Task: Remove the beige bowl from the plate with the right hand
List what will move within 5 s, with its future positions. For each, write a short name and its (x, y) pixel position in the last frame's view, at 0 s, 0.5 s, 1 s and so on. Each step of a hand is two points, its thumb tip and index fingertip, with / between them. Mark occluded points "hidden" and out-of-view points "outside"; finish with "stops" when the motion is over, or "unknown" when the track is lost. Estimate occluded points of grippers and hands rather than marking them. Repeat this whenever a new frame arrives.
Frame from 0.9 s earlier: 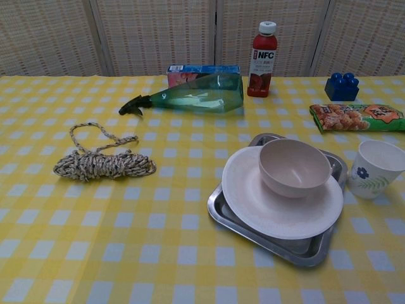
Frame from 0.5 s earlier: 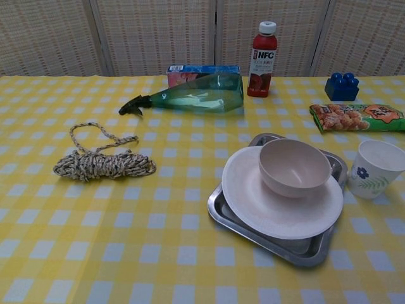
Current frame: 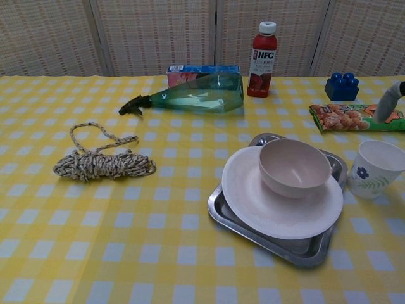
beige bowl: (295, 168) (295, 168) (295, 168) (299, 164) (309, 149) (337, 130) (396, 162) (404, 212) (404, 233) (404, 239) (404, 239)
right robot hand: (404, 158)/(378, 122) (349, 188)/(320, 156) (331, 190)/(306, 165) (319, 192)/(307, 176) (319, 187)/(324, 179) (348, 176)/(357, 168) outside outside outside outside outside

